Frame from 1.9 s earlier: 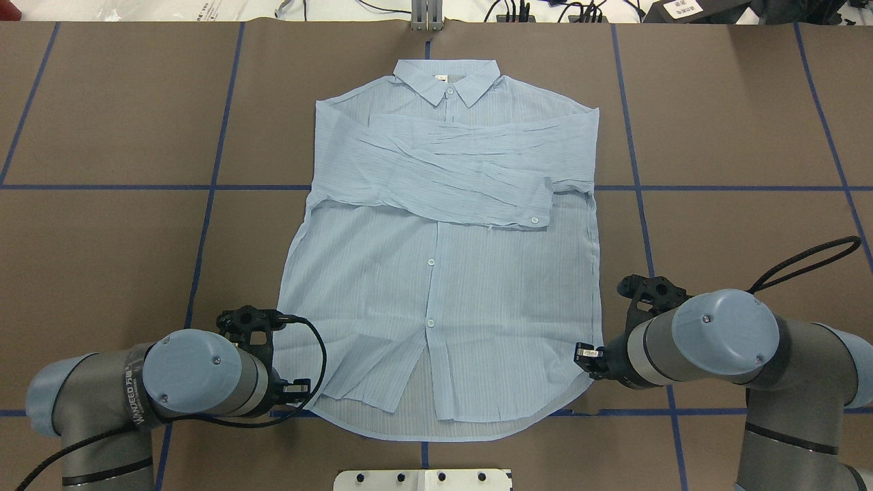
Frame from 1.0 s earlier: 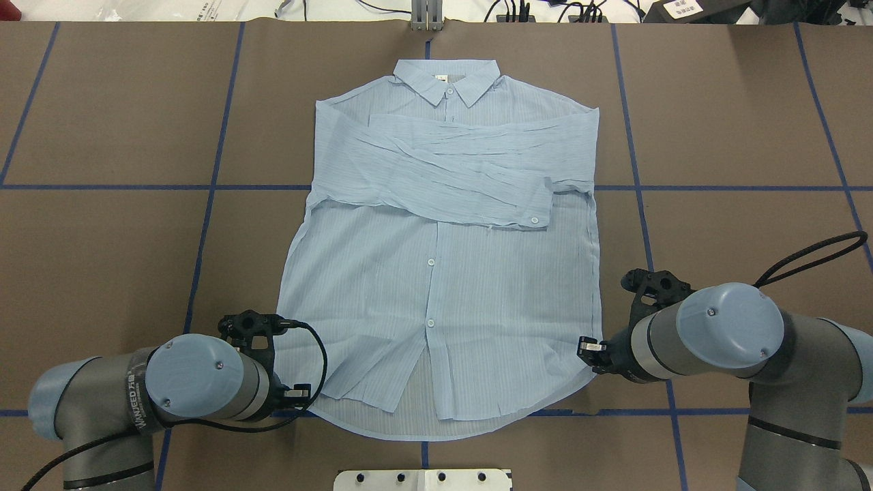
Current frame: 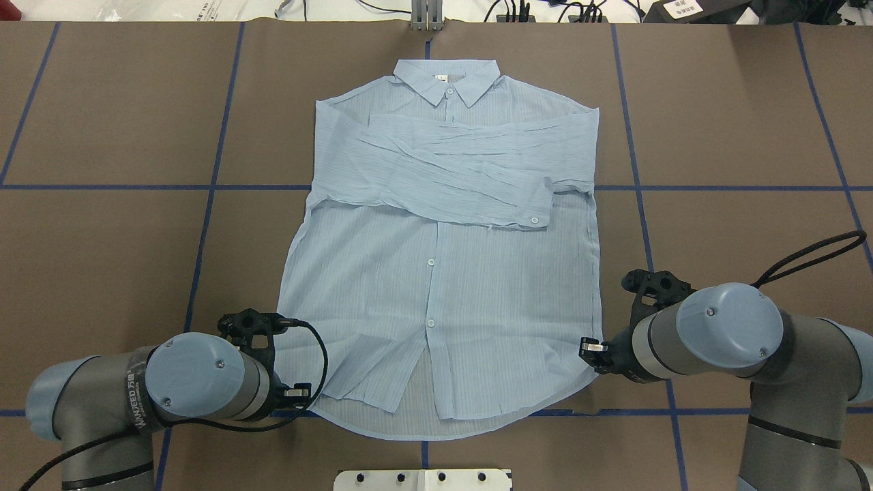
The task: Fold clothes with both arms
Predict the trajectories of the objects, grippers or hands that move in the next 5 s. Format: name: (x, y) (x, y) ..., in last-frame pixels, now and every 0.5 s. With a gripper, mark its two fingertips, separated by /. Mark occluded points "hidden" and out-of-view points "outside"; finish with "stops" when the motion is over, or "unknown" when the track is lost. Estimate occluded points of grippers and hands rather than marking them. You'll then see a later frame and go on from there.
light blue shirt: (443, 255) (443, 255) (443, 255) (443, 255) (443, 254) (443, 254) (443, 254) (443, 253) (443, 251) (443, 247) (444, 233)
robot's left gripper: (265, 400)/(294, 399) (264, 396)/(293, 395) (266, 394)/(294, 393) (267, 393)/(295, 392) (268, 393)/(294, 393) (274, 394)/(290, 393) (280, 393)/(293, 392) (283, 392)/(290, 391) (288, 383)/(288, 383) (289, 365)/(289, 365) (285, 347)/(285, 347)
robot's right gripper: (598, 366)/(599, 366) (598, 366)/(598, 366) (600, 364)/(600, 364) (600, 365)/(601, 365) (601, 364)/(601, 364) (601, 363)/(601, 363) (601, 363)/(602, 363) (602, 363)/(602, 363) (599, 356)/(599, 356) (593, 336)/(593, 336) (598, 317)/(599, 317)

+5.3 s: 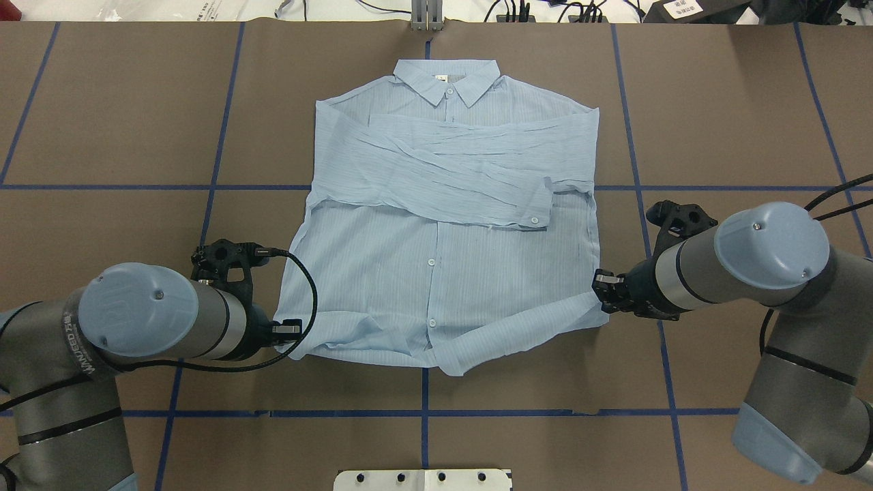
light blue shirt: (445, 222) (447, 212) (448, 201) (449, 184) (449, 171) (449, 161) (448, 157) (449, 155) stops
robot's left gripper: (281, 338)/(281, 338) (277, 333)/(277, 333) (284, 316)/(285, 316) (294, 224)/(294, 224) (310, 146)/(310, 146) (312, 117)/(312, 117) (308, 113)/(309, 113) (314, 104)/(314, 104) (325, 96)/(326, 96) (330, 94)/(330, 93) (318, 93)/(339, 89)
robot's right gripper: (605, 306)/(606, 306) (614, 293)/(614, 293) (616, 268)/(616, 268) (607, 209)/(607, 209) (612, 138)/(612, 138) (597, 105)/(598, 105) (593, 95)/(593, 95) (597, 93)/(597, 93) (615, 87)/(615, 87) (616, 87)/(617, 88) (598, 91)/(618, 100)

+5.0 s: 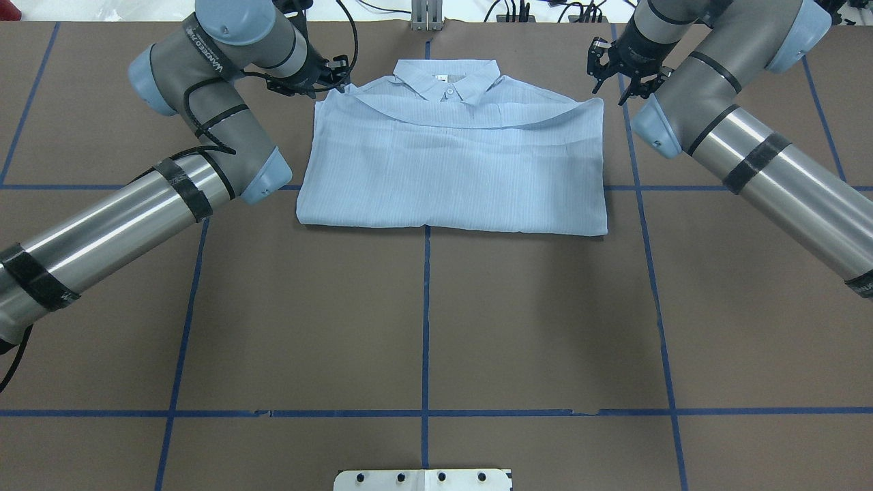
light blue shirt: (454, 153) (454, 153) (454, 153) (454, 153) (454, 153) (454, 153) (454, 153) (457, 155) (475, 167) (501, 203) (540, 278)
robot's left gripper: (318, 93)/(339, 89) (303, 92)/(348, 83) (305, 90)/(350, 82) (307, 89)/(353, 80) stops
robot's right gripper: (598, 91)/(618, 100) (578, 101)/(624, 118) (577, 163)/(624, 177) (573, 207)/(619, 216) (577, 213)/(618, 220) (580, 216)/(614, 223) (577, 222)/(610, 228) (586, 226)/(596, 228) (600, 227)/(601, 227) (658, 272)/(660, 272) (655, 408)/(656, 408)

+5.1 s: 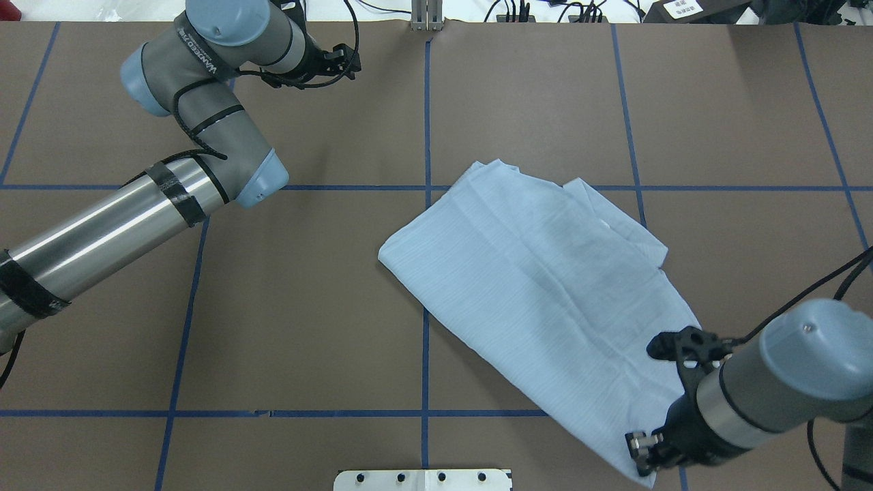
light blue shirt: (551, 299) (554, 317) (558, 336) (559, 345) (559, 345) (559, 345) (559, 345) (560, 345) (554, 340) (508, 301) (468, 262)
robot's left gripper: (305, 84)/(351, 75) (296, 94)/(342, 86) (333, 132)/(380, 125) (359, 226)/(406, 217) (378, 276)/(422, 269) (387, 281)/(420, 276) (388, 281)/(419, 277) (401, 280)/(413, 279) (398, 258)/(399, 258) (376, 187)/(377, 187) (370, 115)/(371, 114)
robot's right gripper: (642, 460)/(644, 460) outside (524, 380)/(577, 384) (532, 277)/(587, 289) (543, 241)/(598, 257) (545, 234)/(600, 251) (546, 234)/(601, 250) (547, 233)/(602, 250) (548, 234)/(603, 251) (550, 229)/(605, 246) (550, 223)/(605, 241)

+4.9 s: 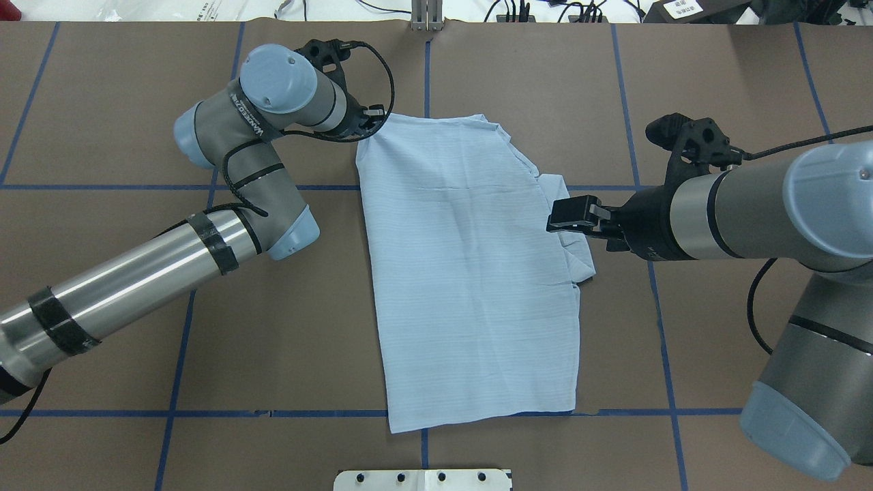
light blue shirt: (473, 271) (456, 241) stops
robot's left gripper: (368, 131)/(368, 131) (393, 87)/(394, 87) (394, 80)/(395, 79) (358, 80)/(395, 72) (310, 124)/(355, 115) (275, 228)/(321, 215) (318, 344)/(363, 324) (344, 366)/(385, 350) (346, 362)/(385, 347) (335, 361)/(375, 346) (336, 362)/(373, 349)

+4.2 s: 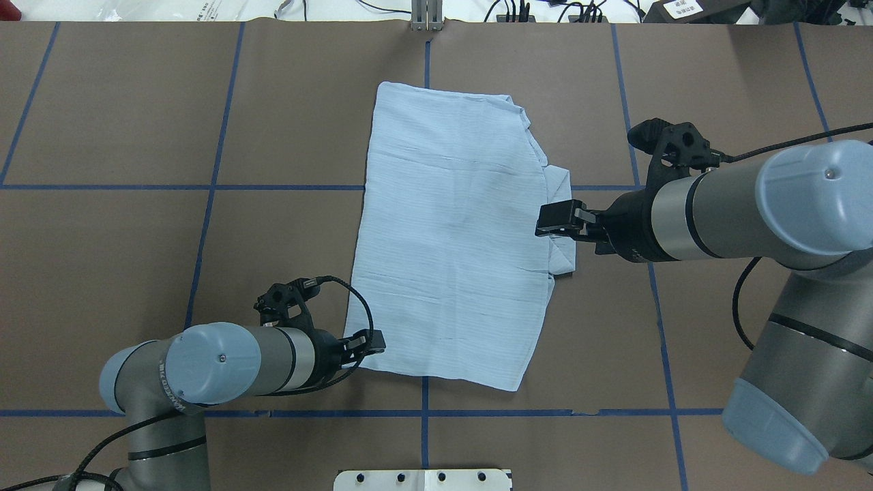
robot's left gripper: (342, 361)/(381, 346) (335, 361)/(374, 347) (338, 363)/(373, 350) (344, 362)/(369, 353) (350, 361)/(368, 354) (365, 353)/(365, 353) stops
robot's right gripper: (539, 229)/(594, 246) (540, 229)/(595, 246) (541, 229)/(596, 245) (542, 227)/(596, 244) (543, 226)/(597, 243) (552, 231)/(607, 248) (545, 281)/(599, 300) (521, 340)/(572, 366) (484, 347)/(530, 379) (481, 357)/(525, 391) (481, 364)/(525, 397)

